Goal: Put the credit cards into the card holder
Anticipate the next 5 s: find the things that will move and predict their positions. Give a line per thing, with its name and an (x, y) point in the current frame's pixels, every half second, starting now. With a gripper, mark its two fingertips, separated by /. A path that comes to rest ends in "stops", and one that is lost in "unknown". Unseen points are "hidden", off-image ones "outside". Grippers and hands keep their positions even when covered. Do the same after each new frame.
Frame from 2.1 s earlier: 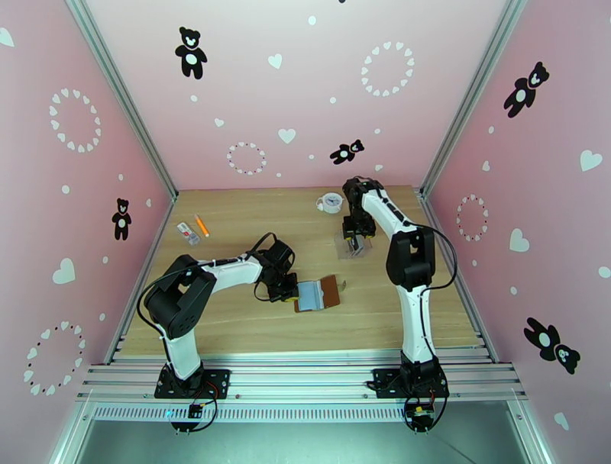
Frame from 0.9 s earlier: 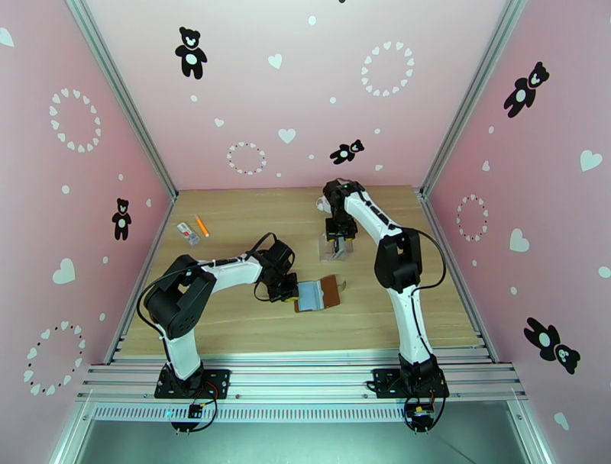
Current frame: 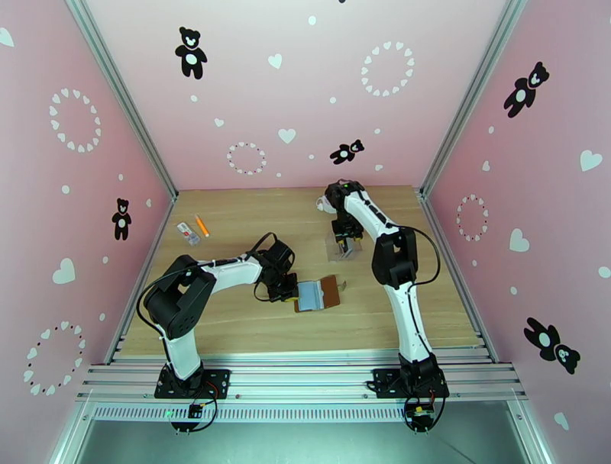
clear plastic card stand: (344, 246) (353, 245) (356, 245) (357, 245) (357, 245) (357, 245) (357, 245) (357, 245) (356, 245) stops
black credit card: (345, 245) (353, 244) stops
black credit card: (346, 245) (355, 244) (359, 244) (360, 244) (360, 244) (360, 244) (360, 244) (360, 244) (359, 244) stops
right gripper: (341, 243)/(352, 241) (349, 242)/(359, 240) stops

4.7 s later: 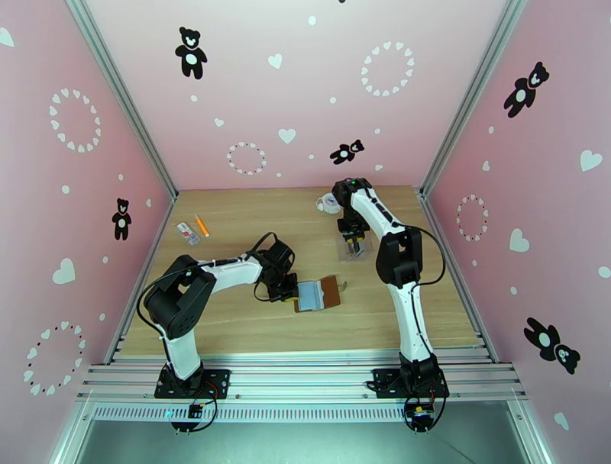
black credit card: (356, 245) (354, 245) (353, 243) (348, 247) (338, 264) (328, 277) (319, 290) stops
right gripper: (351, 241)/(358, 240) (351, 240)/(355, 240) (352, 237)/(356, 237) (349, 241)/(352, 242) (341, 260)/(342, 263) (332, 273)/(333, 276) (323, 287)/(324, 289) stops

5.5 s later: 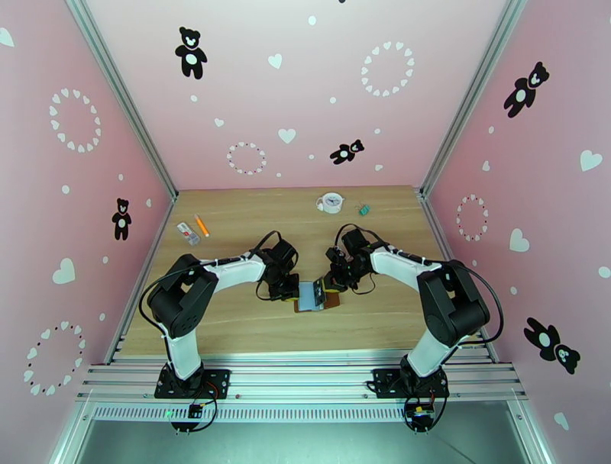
brown card holder: (316, 295) (316, 295) (316, 295) (317, 295) (318, 296) (318, 296) (311, 295) (306, 295) stops
black credit card: (318, 292) (317, 292) (317, 292) (316, 294) (315, 295) (313, 296) (305, 295) (300, 295) (298, 295) stops
left gripper: (297, 301)/(297, 297) (297, 301)/(297, 297) (297, 301)/(297, 297) (297, 301)/(297, 297) (297, 301)/(297, 297) (297, 301)/(297, 297) (291, 300)/(291, 296) (286, 299)/(286, 295) (285, 299)/(285, 295) stops
right gripper: (322, 289)/(323, 292) (321, 289)/(322, 292) (321, 289)/(322, 292) (321, 292)/(321, 295) (321, 294)/(321, 297) (319, 295)/(319, 298) (316, 294)/(316, 297) (313, 293)/(313, 297) (308, 293)/(308, 297) (305, 293)/(305, 297) (303, 291)/(303, 295)

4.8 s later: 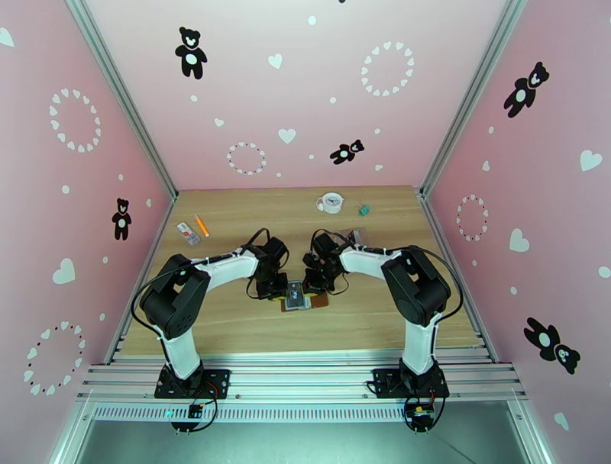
left gripper: (284, 299)/(284, 295) (278, 291)/(278, 287) (279, 294)/(279, 290) (280, 297)/(280, 293) (282, 298)/(282, 294) (283, 297)/(283, 293) (286, 297)/(286, 293) (290, 296)/(290, 292) (292, 293)/(292, 290) stops
right gripper: (304, 293)/(304, 297) (303, 288)/(303, 291) (300, 282)/(300, 284) (299, 286)/(299, 289) (299, 292)/(299, 295) stops

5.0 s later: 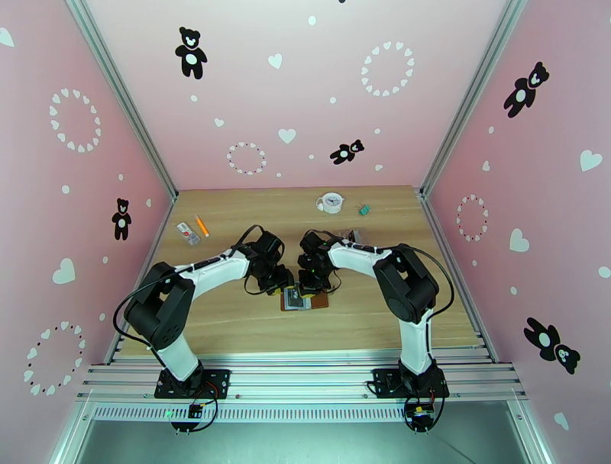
black credit card: (296, 295) (296, 295) (296, 295) (296, 295) (296, 295) (297, 294) (299, 292) (310, 293) stops
left gripper: (292, 288)/(292, 285) (296, 287)/(296, 285) (295, 292)/(295, 289) (293, 294)/(293, 291) (294, 295)/(294, 292) (297, 293)/(297, 290) (301, 289)/(301, 286) (314, 283)/(314, 280) (319, 281)/(319, 278) (301, 287)/(301, 284) (294, 293)/(294, 290)
right gripper: (303, 294)/(303, 297) (303, 294)/(303, 297) (304, 294)/(304, 297) (304, 294)/(304, 297) (304, 294)/(304, 297) (305, 291)/(305, 294) (308, 286)/(308, 289) (321, 279)/(321, 282) (334, 272)/(338, 275) (347, 247)/(355, 248) (349, 238)/(360, 237)

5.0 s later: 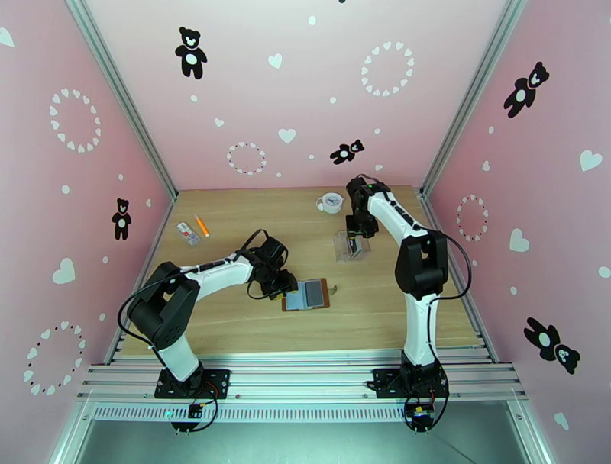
black credit card: (354, 244) (354, 244) (357, 244) (362, 244) (364, 243) (353, 243) (328, 265) (315, 281) (309, 288) stops
right gripper: (349, 238)/(360, 237) (348, 242)/(359, 240) (352, 242)/(361, 240) (359, 239)/(364, 237) (362, 235)/(365, 234) (352, 234)/(356, 234) (331, 260)/(332, 263) (317, 277)/(318, 280) (312, 285)/(313, 288) stops

